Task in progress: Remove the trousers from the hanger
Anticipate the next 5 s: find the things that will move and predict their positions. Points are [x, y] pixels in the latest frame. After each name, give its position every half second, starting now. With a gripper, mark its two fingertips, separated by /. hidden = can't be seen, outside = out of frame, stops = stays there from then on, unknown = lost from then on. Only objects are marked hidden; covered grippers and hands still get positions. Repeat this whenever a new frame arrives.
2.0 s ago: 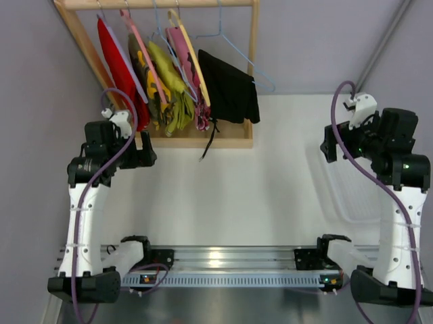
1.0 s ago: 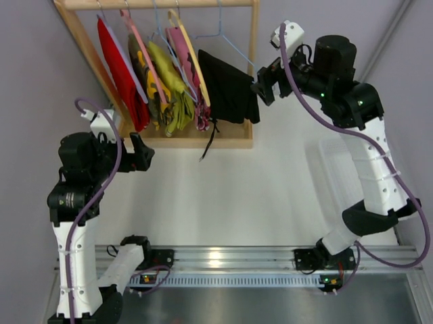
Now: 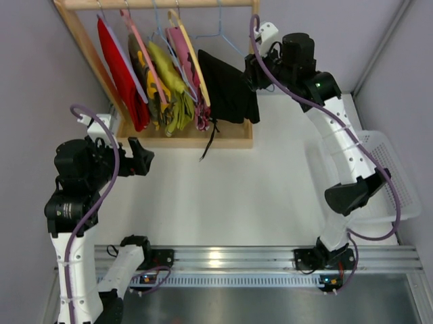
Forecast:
black trousers: [229, 91] [230, 83] [231, 74] [232, 76] [243, 100] [264, 121] [276, 133] [274, 135] [267, 140] [261, 140] [255, 139]
light blue wire hanger: [227, 54] [233, 46] [239, 39] [241, 42] [256, 63] [278, 88] [294, 102] [291, 105] [284, 109] [277, 110] [270, 110]
robot's left gripper: [125, 150]/[152, 154] [125, 145]/[153, 149] [124, 132]/[152, 136] [127, 120]/[154, 125] [136, 114]/[161, 122] [189, 105]/[207, 112] [265, 115]/[281, 121] [283, 113]/[297, 111] [298, 115]/[309, 113] [302, 113]/[302, 112] [288, 122]/[288, 122]
robot's right gripper: [242, 77]/[251, 71] [243, 74]/[243, 74] [253, 64]/[253, 64] [257, 64]/[257, 64] [275, 90]/[275, 90] [294, 119]/[294, 119] [305, 133]/[305, 133] [300, 135]/[300, 135] [293, 138]/[293, 138] [288, 136]/[294, 135] [304, 135]/[331, 126]

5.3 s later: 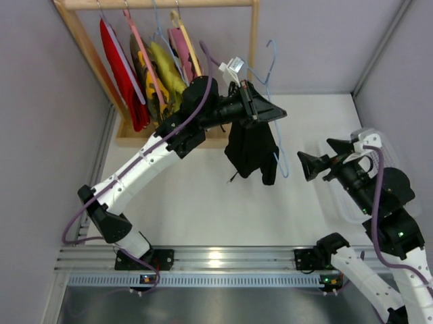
black trousers: [252, 139] [257, 136] [257, 135] [256, 135] [266, 132] [278, 127] [292, 116] [319, 96] [337, 80] [363, 74] [396, 74]
light blue wire hanger: [267, 111] [268, 111] [269, 111] [268, 111] [264, 114] [256, 123] [248, 136] [247, 141] [245, 145] [243, 152] [239, 161]
robot's left gripper: [284, 113]/[285, 113] [284, 115]/[285, 114] [285, 114]/[285, 114] [285, 113]/[285, 113] [283, 114]/[283, 114] [268, 126]/[269, 126] [261, 145]/[261, 145] [257, 152]/[258, 151] [256, 156]/[256, 156] [250, 169]/[250, 169] [248, 172]/[248, 172]
robot's right gripper: [299, 149]/[326, 139] [276, 176]/[295, 156] [271, 165]/[288, 145] [269, 154]/[283, 138] [281, 142]/[281, 142] [302, 113]/[302, 113] [320, 81]/[320, 81] [362, 43]/[362, 43] [402, 2]/[402, 2] outside outside

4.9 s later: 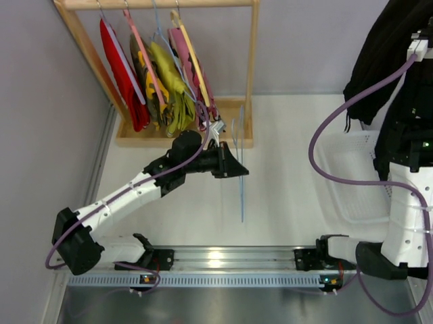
black trousers: [394, 74] [393, 92] [382, 117] [358, 149] [344, 168] [353, 158] [366, 158] [376, 163] [369, 170] stops
light blue wire hanger: [239, 161] [239, 154] [235, 146] [226, 135] [219, 130] [217, 129] [218, 126] [222, 119] [227, 96] [228, 99] [227, 100]
robot's left gripper: [248, 172]/[248, 172] [246, 171]/[246, 171] [245, 158]/[246, 159] [235, 153]/[235, 153] [224, 156]/[225, 157] [224, 155]/[224, 155] [224, 155]/[224, 155] [229, 144]/[230, 144] [238, 113]/[239, 114] stops
robot's right gripper: outside outside outside [387, 113]/[387, 113] [362, 150]/[362, 150] [377, 142]/[377, 142] [417, 120]/[417, 120] [389, 143]/[389, 143] [361, 162]/[377, 163] [384, 127]/[419, 116] [310, 132]/[329, 119]

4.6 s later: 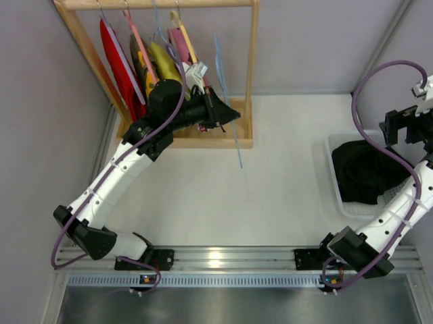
light blue wire hanger: [228, 99] [227, 101] [227, 102] [230, 105] [228, 101] [235, 96] [239, 67] [244, 59] [248, 51] stops
robot's left gripper: [238, 114]/[238, 114] [237, 114]/[238, 114] [237, 113]/[238, 113] [240, 115]/[241, 115] [235, 118]/[241, 118] [213, 120]/[231, 125] [192, 116]/[211, 124] [188, 117]/[207, 124] [187, 120]/[206, 127] [181, 119]/[202, 128] [167, 119]/[190, 129]
robot's right gripper: [380, 123]/[415, 111] [286, 134]/[302, 118] [240, 136]/[251, 126] [229, 139]/[234, 135] [230, 135]/[230, 135] [242, 129]/[242, 129] [243, 97]/[243, 97] [248, 69]/[248, 69] [247, 68]/[247, 68] [241, 78]/[252, 79] [255, 87]/[276, 86]

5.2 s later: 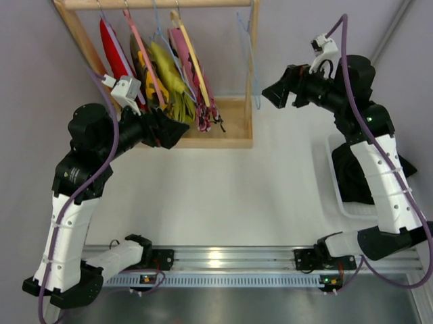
pink camouflage trousers: [193, 80] [192, 79] [191, 74] [194, 80] [195, 78] [196, 75] [199, 74] [205, 77] [207, 78] [209, 78] [208, 73]
pale yellow hanger: [189, 55] [190, 55] [191, 53] [190, 56] [190, 54] [191, 53] [195, 49] [202, 46] [204, 45] [207, 41] [208, 35]
robot's left gripper: [165, 118]/[187, 126] [155, 113]/[174, 111] [154, 120]/[171, 116] [155, 120]/[172, 117] [156, 121]/[172, 117] [156, 121]/[172, 117] [156, 122]/[173, 118] [157, 122]/[173, 118] [158, 122]/[174, 116] [159, 121]/[174, 116] [160, 118]/[175, 112]
robot's right gripper: [263, 91]/[284, 87] [217, 69]/[231, 60] [193, 79]/[207, 75] [192, 70]/[198, 68] [186, 73]/[191, 72] [187, 67]/[187, 67] [191, 60]/[192, 60] [198, 52]/[198, 52] [200, 47]/[200, 47] [205, 40]/[206, 41] [212, 30]/[213, 30]

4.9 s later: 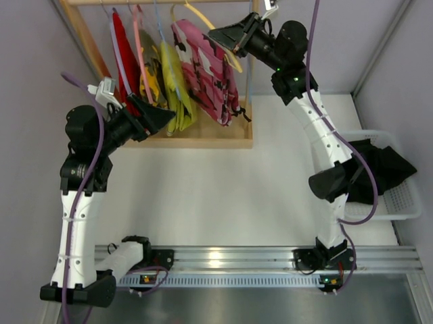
pink camouflage trousers: [208, 73] [207, 74] [228, 76] [230, 83] [230, 111] [223, 132] [219, 125] [215, 128] stops
pale yellow hanger: [208, 35] [209, 35] [230, 38] [240, 47] [232, 75] [225, 93] [219, 96] [218, 103] [219, 109] [223, 109] [224, 110]
robot's left gripper: [160, 119]/[175, 113] [165, 108]/[178, 101] [168, 104]/[180, 97] [185, 93]/[189, 83] [221, 89]/[225, 79] [229, 87]/[232, 78] [231, 83]/[232, 82] [232, 94]/[232, 93] [235, 99]/[235, 98] [240, 100]/[240, 99] [241, 100]/[241, 99]
robot's right gripper: [212, 30]/[212, 31] [215, 29]/[215, 29] [236, 34]/[236, 34] [250, 51]/[250, 52] [241, 86]/[241, 86] [229, 101]/[229, 101] [225, 107]/[225, 107] [247, 111]/[261, 97] [251, 157]/[267, 140] [243, 168]/[257, 147] [234, 162]/[248, 139]

